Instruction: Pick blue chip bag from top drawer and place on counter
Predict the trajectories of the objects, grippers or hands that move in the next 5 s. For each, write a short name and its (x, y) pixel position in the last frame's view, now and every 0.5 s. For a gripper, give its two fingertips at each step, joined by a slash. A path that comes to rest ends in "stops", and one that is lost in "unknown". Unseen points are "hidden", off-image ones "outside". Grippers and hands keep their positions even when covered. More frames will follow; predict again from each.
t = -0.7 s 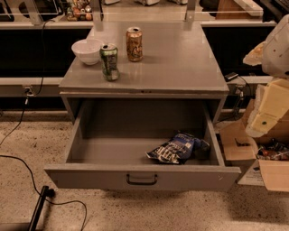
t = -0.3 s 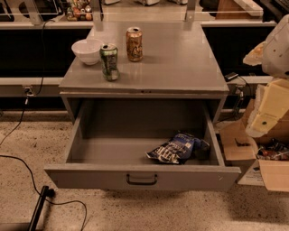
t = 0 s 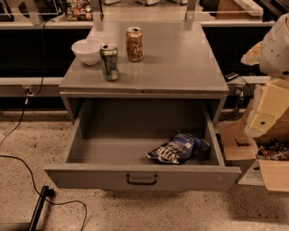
blue chip bag: (178, 148) (178, 148) (178, 148) (178, 148) (178, 148) (178, 148) (178, 148) (178, 148) (178, 148) (180, 151) (177, 140)
robot gripper: (242, 61)/(250, 134) (203, 93)/(224, 158) (183, 107)/(210, 167) (171, 112)/(204, 169) (159, 118)/(200, 172) (153, 120)/(200, 163) (154, 123)/(201, 156) (158, 128)/(202, 155) (164, 137)/(200, 160) (174, 144)/(193, 156) (173, 132)/(188, 141)

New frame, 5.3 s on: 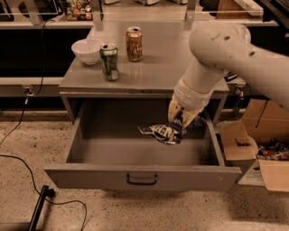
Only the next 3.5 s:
blue chip bag: (173, 129) (167, 102) (163, 81) (161, 66) (167, 58) (171, 58) (172, 65) (172, 65)
robot gripper: (171, 120)/(184, 127) (166, 93)/(181, 100) (161, 71)/(176, 79) (160, 56)/(173, 64) (166, 48)/(177, 57) (168, 48)/(179, 59) (163, 42)/(182, 68) (158, 31)/(191, 74)

